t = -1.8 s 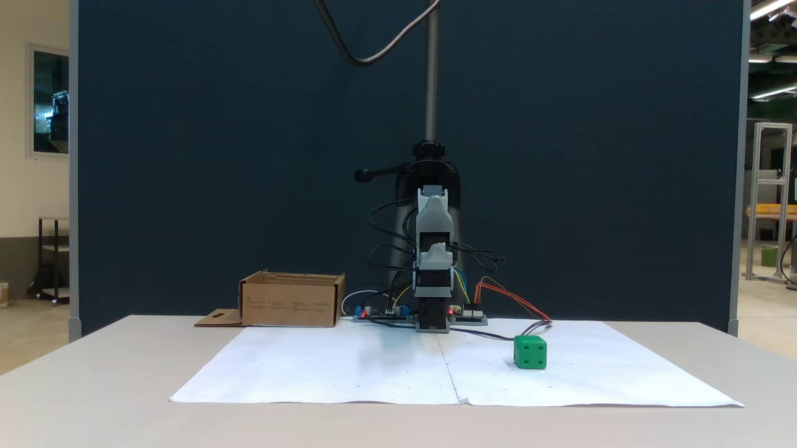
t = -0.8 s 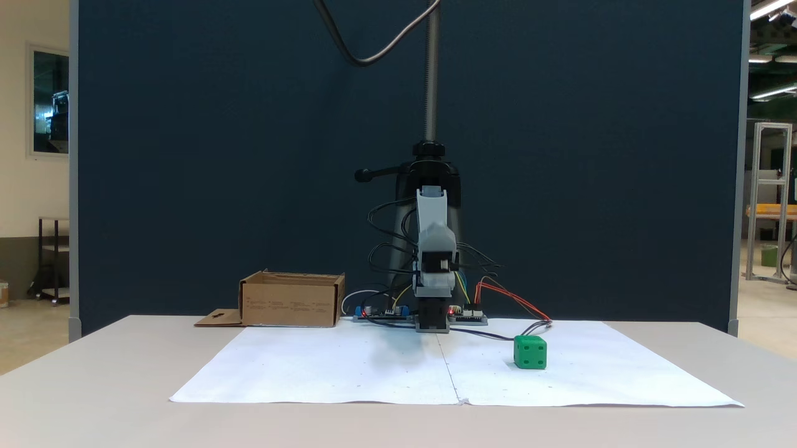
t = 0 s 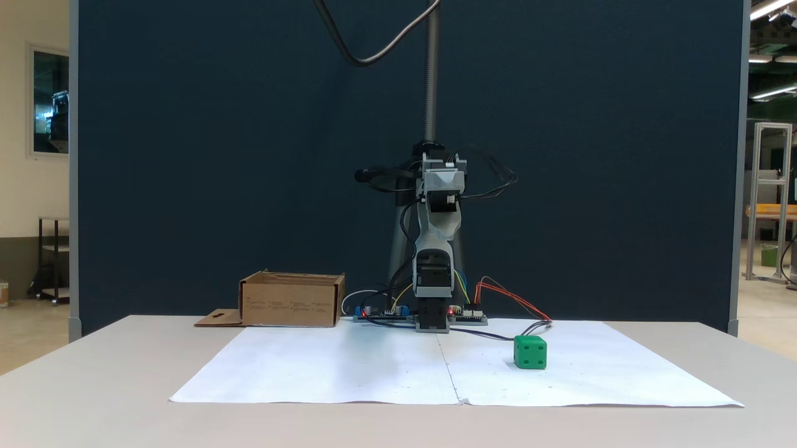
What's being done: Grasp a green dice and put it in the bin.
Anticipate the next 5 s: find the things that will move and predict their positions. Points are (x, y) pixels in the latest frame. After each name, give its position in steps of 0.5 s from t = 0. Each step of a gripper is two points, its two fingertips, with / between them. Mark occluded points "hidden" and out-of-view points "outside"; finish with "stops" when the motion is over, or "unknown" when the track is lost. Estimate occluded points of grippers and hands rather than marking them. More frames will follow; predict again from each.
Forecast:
robot gripper: (446, 202)/(445, 212) (460, 233)/(458, 239) (479, 262)/(479, 262) (511, 273)/(524, 265) (517, 274)/(530, 267) (526, 286)/(530, 281) (534, 308)/(524, 305) (533, 322)/(523, 316) (530, 339)/(523, 330) (530, 355)/(523, 345) (530, 364)/(524, 353)

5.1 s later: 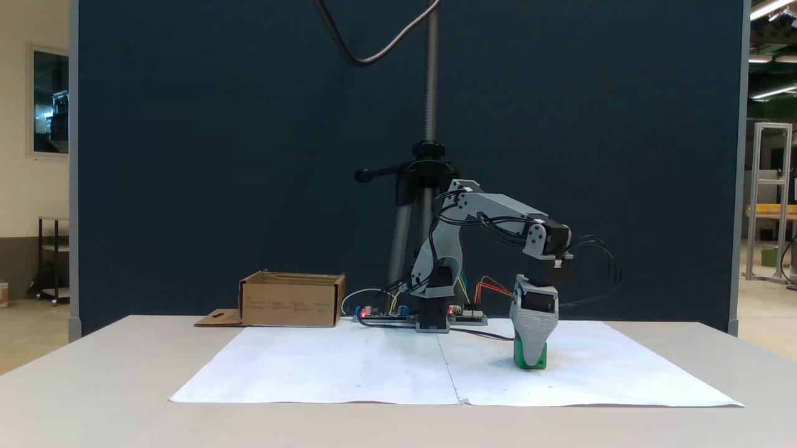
green dice: (530, 352) (530, 352) (529, 352) (528, 350) (533, 326) (526, 286) (460, 263) (356, 251) hidden hidden hidden
robot gripper: (530, 365)/(524, 353) (528, 368)/(524, 355) (526, 367)/(524, 356) (526, 366)/(526, 356) (528, 341)/(530, 335) (524, 298)/(522, 297) (452, 273)/(462, 273) (336, 259)/(367, 258) (314, 256)/(345, 259) (292, 252)/(323, 260) (270, 249)/(301, 261)

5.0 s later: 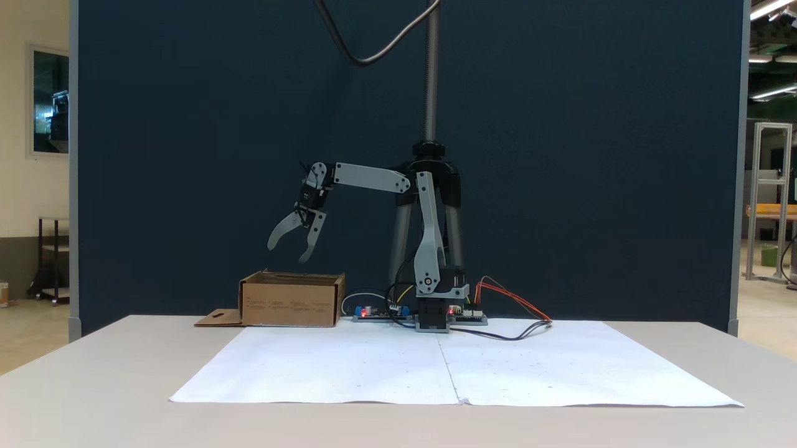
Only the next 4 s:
robot gripper: (270, 249)/(301, 261) (313, 240)/(337, 260) (357, 231)/(373, 260) (400, 221)/(408, 259) (410, 228)/(416, 268) (420, 235)/(423, 276) (430, 241)/(431, 285) (431, 234)/(431, 280) (432, 227)/(432, 276)

